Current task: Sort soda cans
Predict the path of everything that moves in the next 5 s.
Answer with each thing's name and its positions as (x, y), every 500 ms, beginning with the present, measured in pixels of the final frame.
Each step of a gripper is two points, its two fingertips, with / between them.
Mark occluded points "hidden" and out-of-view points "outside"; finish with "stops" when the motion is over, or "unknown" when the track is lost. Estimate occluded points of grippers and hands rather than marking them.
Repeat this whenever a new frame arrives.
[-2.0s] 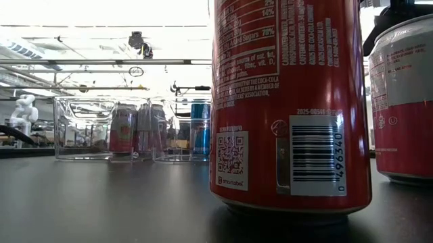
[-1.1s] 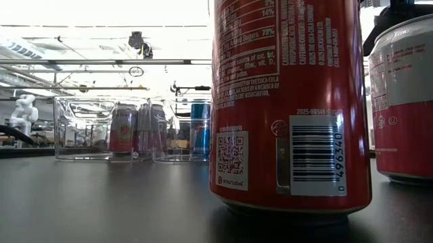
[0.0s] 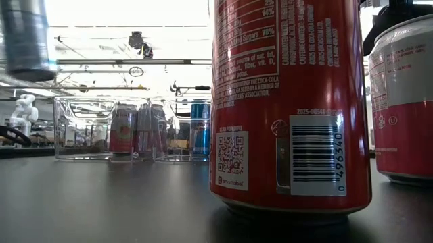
slim silver and blue can: (26, 24) (118, 44) (193, 71) (203, 112) (215, 123) (223, 126) (223, 127) (223, 127) (222, 127) (219, 127) (215, 127)
robot's left gripper: (17, 9)/outside (132, 18)/(142, 2) (186, 64)/(198, 57) (194, 98)/(207, 95) (204, 101)/(218, 97) (216, 102)/(232, 97) (215, 109)/(231, 106) (217, 109)/(235, 105) (215, 110)/(238, 104) (199, 106)/(220, 102) (195, 76)/(216, 71)
robot's right gripper: (350, 9)/(361, 55) (351, 9)/(361, 55) (352, 9)/(360, 55) (354, 9)/(359, 55) (356, 9)/(359, 54) (356, 9)/(358, 54) (355, 8)/(358, 54) (356, 7)/(358, 54) (356, 7)/(358, 54) (356, 6)/(357, 53) outside/(353, 47)

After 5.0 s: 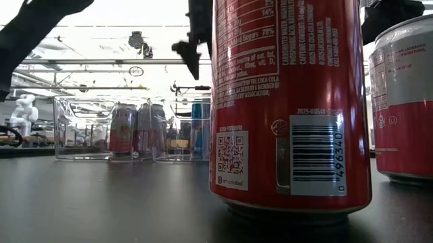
red Coca-Cola can: (289, 95) (289, 95) (289, 95) (289, 95) (289, 95) (289, 95) (289, 95) (289, 95) (286, 95) (278, 96) (275, 96)
robot's left gripper: (195, 76)/(216, 71) outside outside (81, 31)/outside (75, 42)/(51, 9) (76, 41)/(52, 8) (78, 38)/(54, 3) stops
robot's right gripper: outside/(353, 47) outside/(331, 28) outside outside outside outside outside/(286, 4) outside/(274, 38) (229, 36)/(267, 75) (220, 58)/(248, 83) (223, 53)/(255, 88)

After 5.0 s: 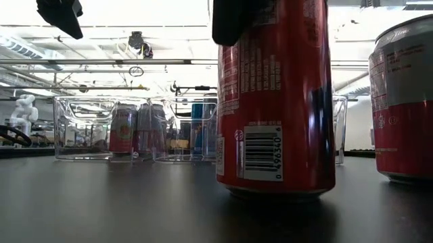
red Coca-Cola can: (275, 96) (282, 94) (250, 26) (275, 28) (288, 94) (275, 121) (271, 124) (268, 127) stops
robot's left gripper: (78, 38)/(54, 3) (78, 38)/(54, 3) (78, 38)/(54, 3) (82, 38)/(60, 6) (86, 38)/(68, 8) stops
robot's right gripper: (223, 53)/(255, 88) (238, 53)/(259, 86) outside/(234, 27) (254, 26)/(274, 31) (268, 90)/(285, 92) (259, 114)/(275, 117) (250, 117)/(266, 119) (251, 117)/(265, 119) (247, 115)/(262, 118) (245, 114)/(264, 118) (245, 68)/(266, 83)

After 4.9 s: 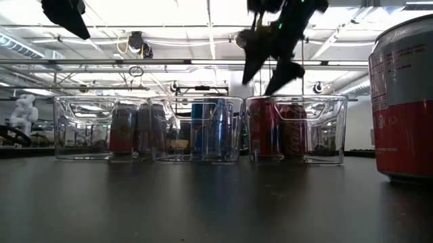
white and pink Spindrift can: (415, 101) (415, 101) (415, 101) (415, 101) (415, 101) (415, 101) (414, 101) (409, 101) (306, 105) (233, 101) (168, 107)
robot's left gripper: (86, 39)/(67, 9) (87, 38)/(68, 8) (92, 33)/(75, 0) (96, 29)/outside (108, 25)/outside (112, 29)/outside (114, 30)/(108, 2) (114, 31)/(108, 3) (110, 33)/(103, 5) (90, 49)/(79, 26) (77, 52)/(60, 26)
robot's right gripper: (242, 83)/(264, 95) (277, 44)/(300, 64) (306, 36)/(332, 59) (356, 17)/(376, 48) outside/(403, 36) outside outside/(411, 81) (430, 76)/(402, 97) (302, 81)/(304, 100) (229, 81)/(240, 97) (149, 82)/(169, 96)

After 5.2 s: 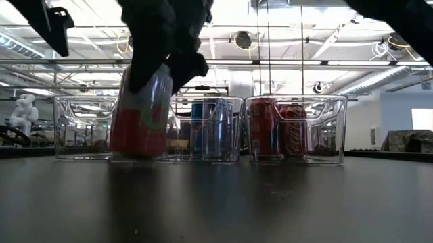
robot's left gripper: (63, 58)/(43, 35) (58, 60)/(35, 38) (58, 60)/(36, 38) (80, 48)/(64, 18) (92, 77)/(78, 56) (113, 70)/(109, 40) (122, 72)/(124, 43) (139, 62)/(131, 38) (148, 56)/(146, 26) (150, 55)/(149, 25) (154, 56)/(159, 28)
robot's right gripper: (135, 93)/(158, 104) (133, 97)/(161, 111) (126, 79)/(159, 100) (142, 30)/(174, 60) outside/(229, 22) outside (356, 6)/(365, 48) (362, 34)/(369, 75) (363, 33)/(369, 75) (360, 29)/(371, 74) (356, 20)/(371, 71)

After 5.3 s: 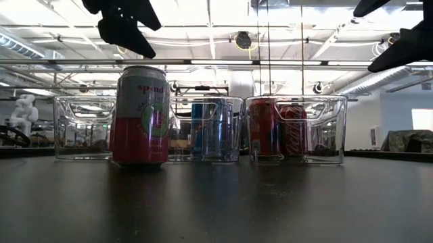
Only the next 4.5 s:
white and pink Spindrift can: (141, 117) (141, 116) (141, 116) (145, 100) (151, 81) (136, 60) (109, 39) (98, 88) (101, 119) (106, 127)
robot's left gripper: (154, 57)/(158, 27) (148, 87)/(147, 67) (145, 112)/(143, 102) (152, 111)/(154, 100) (159, 96)/(161, 82) (156, 24)/outside (110, 43)/(118, 33) (100, 87)/(110, 83) (104, 113)/(117, 110) (105, 122)/(120, 118)
robot's right gripper: (355, 19)/(371, 71) (356, 21)/(371, 71) (357, 21)/(370, 71) (357, 21)/(370, 71) (357, 21)/(370, 71) (356, 20)/(370, 70) (352, 17)/(370, 70) (328, 20)/(353, 71) (320, 18)/(346, 69) (320, 18)/(346, 69)

